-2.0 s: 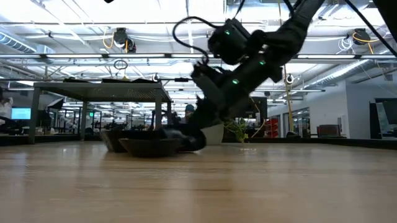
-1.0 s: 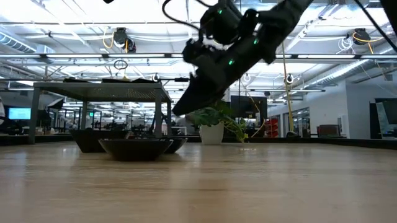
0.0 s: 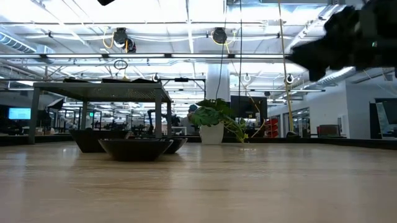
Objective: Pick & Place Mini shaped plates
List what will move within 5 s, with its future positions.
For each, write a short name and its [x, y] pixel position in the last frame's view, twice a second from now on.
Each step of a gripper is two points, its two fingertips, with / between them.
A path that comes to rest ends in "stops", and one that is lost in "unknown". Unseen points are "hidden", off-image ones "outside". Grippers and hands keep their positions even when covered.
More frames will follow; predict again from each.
black square mini plate: [99, 141] [99, 141] [99, 141] [99, 141] [99, 141] [99, 141] [101, 141] [106, 140] [137, 86] [128, 63] [116, 65]
robot's left gripper: outside outside [116, 31]/[112, 24] [105, 78]/[98, 73] [106, 110]/[97, 110] [115, 126]/[109, 126] [114, 150]/[106, 155] [110, 152]/[110, 152] [145, 96]/[145, 96] [145, 49]/[145, 49] [121, 69]/[121, 69]
robot's right gripper: [287, 49]/[283, 55] [294, 47]/[289, 52] [294, 57]/[290, 63] [294, 57]/[290, 63] [294, 57]/[290, 63] [294, 57]/[290, 63] [294, 58]/[290, 64] [294, 59]/[290, 65] stops

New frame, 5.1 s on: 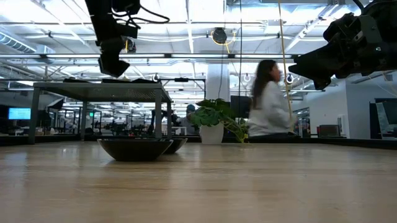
black square mini plate: [115, 68] [118, 70] [118, 74] [117, 79] [116, 81] [116, 81] [116, 81] hidden hidden hidden hidden
black curved mini plate: [163, 145] [163, 145] [163, 145] [163, 145] [163, 145] [163, 145] [163, 145] [163, 145] [163, 145] [163, 145] [162, 107]
robot's left gripper: [119, 72]/[119, 72] [124, 73]/[124, 74] [124, 77]/[124, 77] [123, 77]/[124, 78] [124, 69]/[127, 70] [144, 59]/[144, 53] [143, 83]/[128, 81] [141, 131]/[122, 135] [148, 134]/[128, 139] [152, 146]/[135, 152] [149, 138]/[149, 138]

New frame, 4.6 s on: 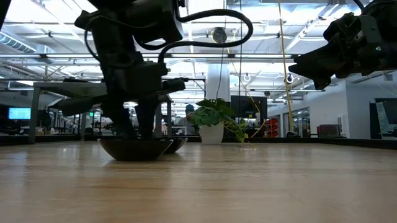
black curved mini plate: [163, 145] [162, 98] [140, 66] [94, 61] [78, 76] [77, 78] [77, 79] [76, 81] hidden hidden hidden
robot's left gripper: [150, 147]/[140, 151] [154, 124]/[154, 124] [149, 50]/[149, 50] [104, 55]/[104, 55] [91, 72]/[91, 72] [89, 75]/[90, 75] [87, 74]/[92, 75] [99, 68]/[107, 66] [127, 66]/[126, 59] [120, 92]/[110, 86] [109, 131]/[81, 138]

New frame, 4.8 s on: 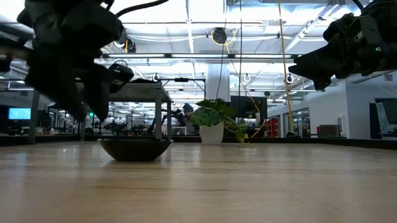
black rounded mini plate: [136, 149] [147, 142] [159, 134] [175, 81] [144, 37] [97, 44] [99, 55] [87, 61] [76, 63] [77, 68] [75, 73]
robot's left gripper: [109, 118]/[88, 117] [123, 136]/[97, 149] [128, 144]/[123, 147] [162, 83]/[162, 83] [146, 34]/[147, 35] [100, 42]/[101, 43] [113, 62]/[114, 63] [96, 58]/[97, 58] [89, 60]/[90, 60] [86, 68]/[86, 68] [84, 72]/[84, 73]

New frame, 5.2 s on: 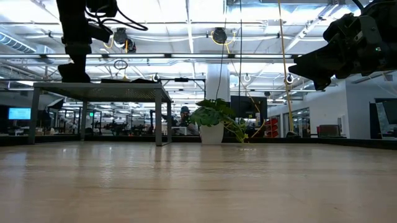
robot's left gripper: [84, 72]/[84, 73] [85, 71]/[86, 74] [96, 62]/[97, 64] [78, 19]/[80, 13] [114, 35]/[114, 29] [116, 44]/[112, 35] [109, 63]/[105, 58] [103, 85]/[99, 80] stops
robot's right gripper: [294, 62]/[290, 68] [294, 62]/[290, 68] [294, 62]/[290, 68] [294, 62]/[290, 68] [294, 62]/[290, 68] [294, 62]/[290, 68] [294, 62]/[290, 68] [294, 62]/[290, 68] [298, 45]/[294, 52] [307, 23]/[302, 31] [309, 18]/[305, 26]

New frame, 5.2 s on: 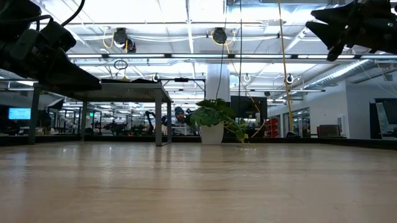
robot's left gripper: [103, 85]/[99, 80] [107, 77]/[105, 72] [107, 60]/[107, 54] [103, 53]/[104, 46] stops
robot's right gripper: [310, 17]/[307, 25] [306, 28]/[305, 35] [304, 37]/[304, 43] [304, 40]/[306, 46] stops

